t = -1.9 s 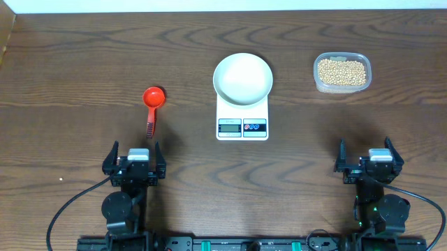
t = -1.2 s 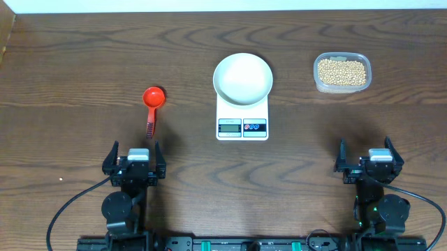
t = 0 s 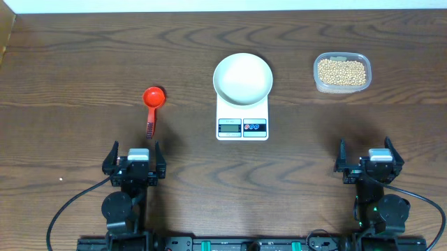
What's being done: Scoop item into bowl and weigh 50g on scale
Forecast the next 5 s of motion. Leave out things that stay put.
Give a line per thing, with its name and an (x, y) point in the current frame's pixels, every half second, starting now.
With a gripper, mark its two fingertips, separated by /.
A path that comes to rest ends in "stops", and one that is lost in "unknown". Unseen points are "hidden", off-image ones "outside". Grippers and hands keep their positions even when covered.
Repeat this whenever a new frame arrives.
robot's left gripper: (118, 143)/(155, 144) (118, 143)/(155, 144) (125, 141)/(161, 144) (125, 108)/(162, 113) (129, 73)/(163, 77) (126, 63)/(161, 68) (106, 59)/(142, 61) (111, 75)/(143, 75) (125, 91)/(149, 91) (135, 97)/(152, 97) (142, 98)/(151, 98)

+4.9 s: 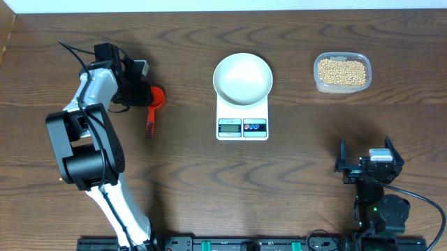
red measuring scoop: (153, 107) (153, 101) (153, 95) (154, 89) (138, 75) (148, 78) (154, 78) (170, 74) (194, 72) (215, 75) (224, 78)
robot's left gripper: (142, 99)/(151, 99) (142, 94)/(150, 93) (146, 95)/(147, 95) (135, 85)/(136, 85) (120, 83)/(121, 82) (134, 90)/(134, 89) (141, 88)/(142, 87) (157, 83)/(158, 82) (178, 78)/(179, 77) (198, 81)/(199, 80) (207, 84)/(207, 83)
robot's right gripper: (341, 140)/(383, 140) (341, 140)/(383, 140) (341, 140)/(383, 140) (341, 140)/(383, 140) (341, 140)/(383, 140) (332, 140)/(372, 135) (317, 131)/(352, 117) (290, 102)/(306, 83) (252, 99)/(264, 79) (249, 83)/(258, 80) (244, 84)/(250, 83)

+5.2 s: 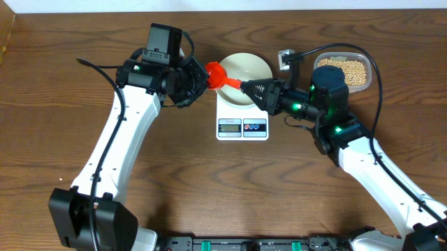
red measuring scoop: (226, 79) (226, 81) (226, 81) (231, 81) (237, 79) (264, 79) (291, 78) (319, 82) (347, 86) (370, 92) (373, 96)
robot's left gripper: (207, 86)/(207, 85) (208, 87)/(208, 86) (208, 87)/(208, 86) (205, 90)/(211, 84) (202, 92)/(213, 81) (199, 91)/(212, 82) (195, 89)/(211, 82) (192, 89)/(214, 84) (206, 108)/(224, 108) (224, 125)/(239, 127) (246, 134)/(252, 135)
robot's right gripper: (242, 85)/(247, 85) (241, 87)/(245, 87) (243, 88)/(244, 88) (244, 88)/(244, 88) (256, 85)/(256, 85) (277, 86)/(277, 86) (309, 85)/(309, 85) (338, 95)/(338, 95) (354, 97)/(354, 97) (383, 102)/(383, 102) (383, 103)/(383, 103)

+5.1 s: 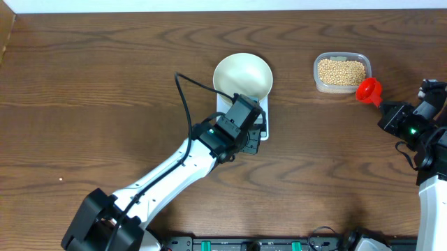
robot's left gripper: (247, 133)/(252, 135) (248, 126)/(249, 126) (250, 126)/(251, 126) (250, 127)/(251, 127) (246, 124)/(247, 124) (248, 121)/(249, 122) (247, 123)/(248, 124) (244, 122)/(245, 123) (244, 123)/(245, 124) stops

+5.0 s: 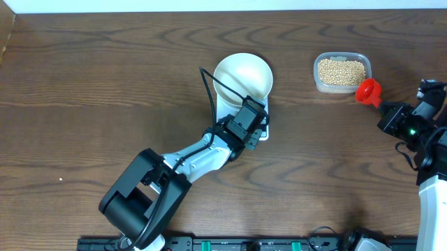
red measuring scoop: (373, 97) (373, 97) (373, 97) (376, 93) (382, 86) (387, 79) (378, 93) (369, 102) stops
robot's left gripper: (247, 125)/(248, 125) (248, 123)/(249, 124) (249, 121)/(250, 122) (200, 101)/(201, 102) (149, 81)/(150, 81) (163, 79)/(164, 78) (215, 107)/(216, 107) (238, 126)/(239, 127) (243, 126)/(244, 127) stops
robot's right gripper: (382, 104)/(382, 104) (382, 104)/(382, 104) (382, 104)/(382, 104) (383, 101)/(383, 101) (392, 84)/(392, 84) (394, 87)/(394, 87) (384, 99)/(384, 99) (377, 107)/(377, 107) stops

